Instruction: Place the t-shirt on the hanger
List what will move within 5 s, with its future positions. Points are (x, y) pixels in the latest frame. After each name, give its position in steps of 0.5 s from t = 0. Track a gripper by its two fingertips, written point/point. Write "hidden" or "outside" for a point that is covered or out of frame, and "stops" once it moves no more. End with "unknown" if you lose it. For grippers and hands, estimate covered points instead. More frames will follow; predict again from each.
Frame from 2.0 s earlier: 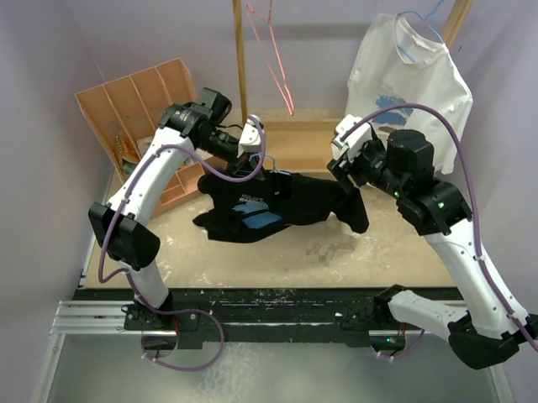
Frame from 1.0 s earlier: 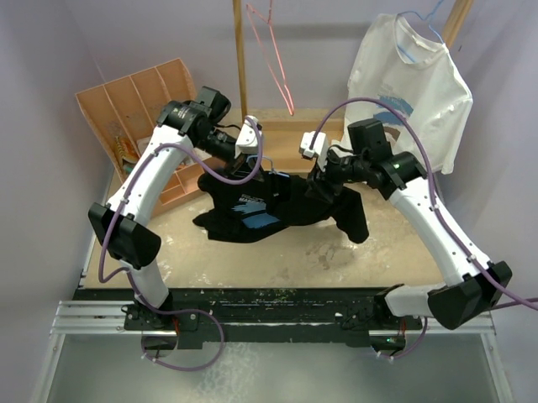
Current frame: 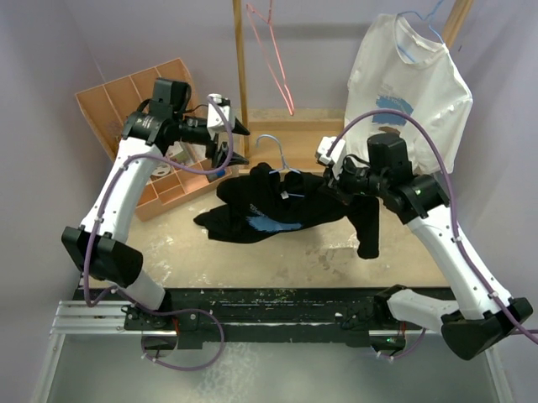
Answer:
black printed t-shirt: (284, 207) (290, 204) (296, 191) (309, 169) (319, 155) (336, 151) (333, 165) (333, 173) (333, 174) (332, 173) (328, 177)
light blue hanger: (287, 175) (292, 172) (305, 148) (331, 122) (342, 104) (364, 106) (347, 116) (340, 122) (339, 123) (350, 123) (338, 129)
robot's left gripper: (250, 135)/(249, 161) (233, 150)/(234, 166) (225, 148)/(230, 162) (224, 148)/(232, 158) (228, 133)/(235, 143) (235, 123)/(240, 134) (243, 125)/(250, 138) (259, 122)/(266, 130) (272, 127)/(272, 127) (246, 127)/(246, 127) (241, 136)/(247, 142)
robot's right gripper: (319, 186)/(319, 186) (324, 184)/(324, 184) (334, 163)/(334, 163) (359, 149)/(359, 149) (369, 127)/(369, 127) (382, 136)/(382, 136) (358, 144)/(358, 144) (364, 150)/(364, 150) (362, 153)/(362, 153) (378, 158)/(378, 158) (369, 158)/(369, 158)

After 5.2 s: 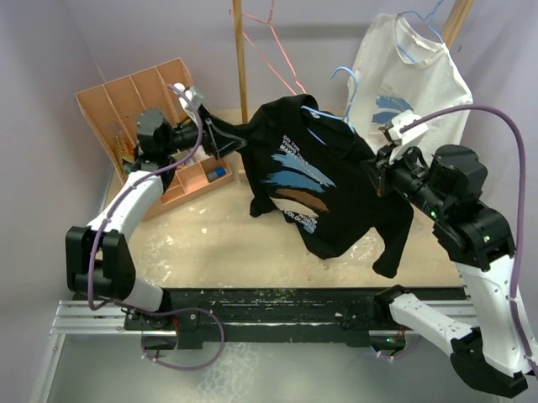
black printed t-shirt: (326, 178) (324, 186) (324, 186) (324, 186) (324, 186) (324, 186) (326, 186) (329, 189) (329, 191) (326, 193) (325, 193)
robot's left gripper: (237, 127)/(245, 140) (241, 114)/(252, 132) (256, 130)/(266, 141) (264, 139)/(264, 139) (277, 164)/(277, 164) (271, 162)/(271, 162) (262, 141)/(271, 153) (288, 130)/(298, 144) (294, 134)/(305, 133) (297, 132)/(307, 126) (304, 126)/(304, 126)
robot's right gripper: (363, 159)/(363, 159) (353, 163)/(353, 163) (353, 163)/(353, 163) (354, 162)/(354, 162) (354, 159)/(354, 159) (362, 156)/(362, 156) (365, 154)/(365, 154) (361, 158)/(361, 158) (359, 163)/(359, 163) (354, 165)/(354, 165) (353, 165)/(353, 165)

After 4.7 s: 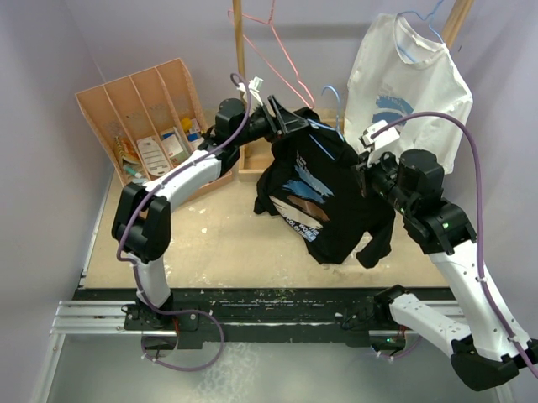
light blue hanger: (330, 140) (330, 141) (331, 141) (331, 142) (342, 143) (336, 150) (325, 156) (322, 158) (321, 154) (319, 150) (327, 148)
robot's left gripper: (299, 128)/(308, 122) (304, 126)/(304, 126) (303, 133)/(303, 133) (305, 146)/(305, 146) (300, 148)/(305, 146) (285, 143)/(296, 145) (255, 125)/(266, 141) (244, 138)/(255, 146) (255, 143)/(255, 143) (251, 144)/(251, 144) (246, 136)/(246, 136)
robot's right gripper: (353, 165)/(353, 165) (352, 165)/(352, 165) (355, 163)/(355, 163) (360, 163)/(360, 163) (370, 165)/(370, 165) (362, 172)/(362, 172) (352, 176)/(352, 176) (352, 177)/(352, 177) (351, 175)/(351, 175) (348, 170)/(348, 170) (359, 170)/(359, 170)

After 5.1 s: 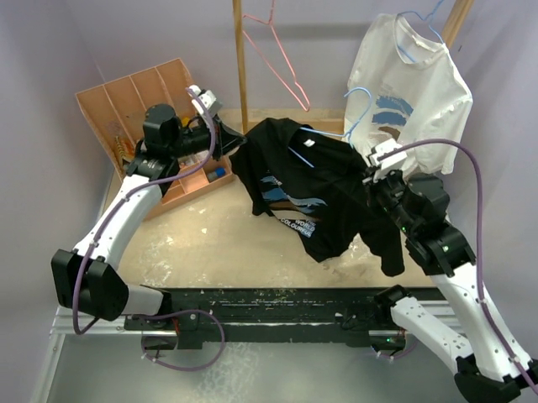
black printed t-shirt: (318, 191) (320, 198) (311, 203) (301, 203) (294, 202) (294, 202) (294, 202) (293, 199) (296, 193) (302, 190) (303, 189)
light blue hanger: (330, 148) (321, 159) (294, 166) (283, 165) (277, 164) (277, 164) (277, 164) (280, 163) (291, 155) (301, 148) (304, 148)
robot's left gripper: (246, 138)/(246, 138) (233, 120)/(244, 138) (244, 118)/(245, 145) (219, 137)/(219, 162) (219, 156)/(219, 177) (226, 154)/(226, 172) (227, 164)/(227, 165) (230, 151)/(230, 151) (246, 138)/(246, 138) (253, 142)/(253, 142) (272, 148)/(272, 148)
robot's right gripper: (361, 170)/(361, 170) (351, 179)/(351, 179) (328, 178)/(328, 178) (309, 174)/(309, 174) (308, 171)/(308, 171) (308, 172)/(308, 172) (308, 173)/(308, 173) (309, 172)/(309, 172) (319, 168)/(319, 168) (331, 158)/(331, 158) (331, 161)/(331, 161)

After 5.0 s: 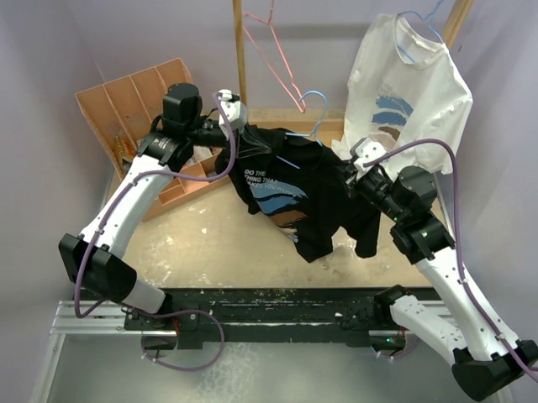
black printed t-shirt: (303, 189) (303, 188) (301, 193) (297, 197) (296, 200) (297, 196) (299, 190) (301, 190) (299, 190) stops
light blue hanger: (304, 148) (303, 148) (297, 155) (290, 161) (287, 165) (290, 159) (294, 151) (300, 150) (297, 153) stops
robot's left gripper: (272, 148)/(272, 148) (270, 131)/(271, 160) (235, 102)/(240, 135) (239, 131)/(236, 161) (238, 156)/(238, 156) (230, 153)/(230, 153) (229, 139)/(229, 139) (255, 142)/(255, 142) (260, 135)/(260, 135) (268, 144)/(268, 144) (267, 132)/(271, 160)
robot's right gripper: (331, 161)/(331, 161) (331, 163)/(331, 163) (326, 168)/(326, 168) (318, 172)/(318, 172) (318, 176)/(318, 176) (325, 168)/(325, 168) (331, 160)/(331, 160) (327, 160)/(327, 160) (322, 164)/(322, 164) (322, 164)/(322, 164) (321, 168)/(321, 168)

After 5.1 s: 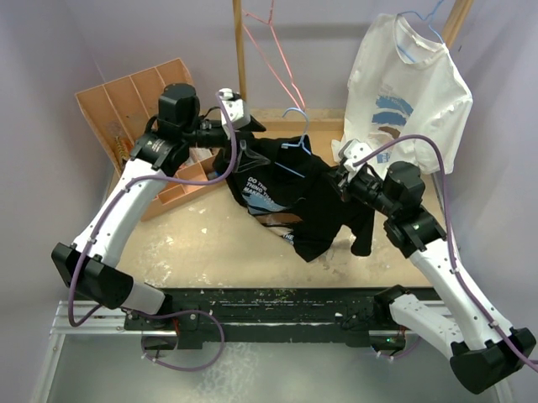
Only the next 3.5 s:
black printed t-shirt: (298, 194) (295, 194) (294, 196) (293, 198) (292, 198) (284, 194) (284, 192) (279, 190)
light blue hanger: (297, 157) (295, 158) (292, 161) (291, 161) (291, 161) (285, 155) (284, 148) (283, 146)
robot's left gripper: (266, 130)/(270, 159) (237, 105)/(244, 137) (231, 121)/(229, 150) (253, 149)/(247, 170) (250, 159)/(250, 159) (239, 151)/(239, 151) stops
robot's right gripper: (321, 169)/(321, 169) (319, 171)/(319, 171) (317, 174)/(317, 174) (316, 176)/(316, 176) (319, 175)/(319, 175) (324, 182)/(333, 174) (321, 177)/(335, 161) (293, 156)/(303, 136)

